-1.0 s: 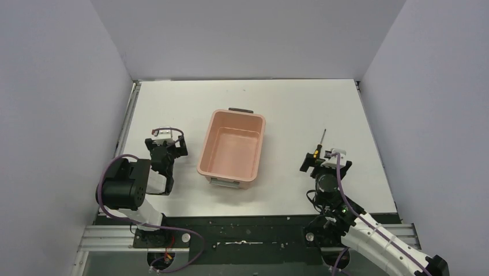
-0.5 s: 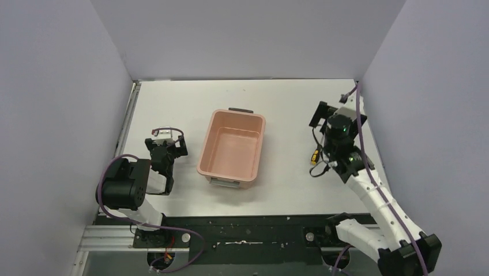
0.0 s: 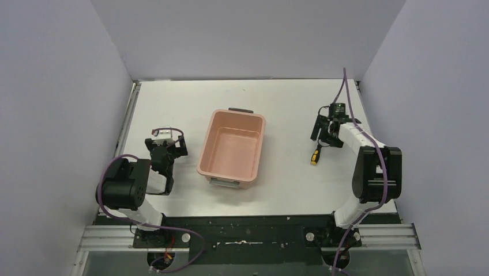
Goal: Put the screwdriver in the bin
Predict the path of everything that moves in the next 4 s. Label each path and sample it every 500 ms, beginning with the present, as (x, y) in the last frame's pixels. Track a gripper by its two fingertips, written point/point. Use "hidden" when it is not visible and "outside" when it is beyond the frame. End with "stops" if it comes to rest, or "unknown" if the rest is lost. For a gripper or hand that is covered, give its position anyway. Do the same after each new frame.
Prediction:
yellow and black screwdriver: (319, 147) (322, 149) (316, 112) (226, 116) (237, 160) stops
right gripper: (314, 138)/(337, 145) (320, 148)/(326, 149) (314, 112)/(319, 113) (226, 123)/(231, 123) (236, 166)/(242, 164) (229, 159)/(250, 154) (237, 129)/(277, 119) (295, 145)/(333, 142) (295, 149)/(332, 147)

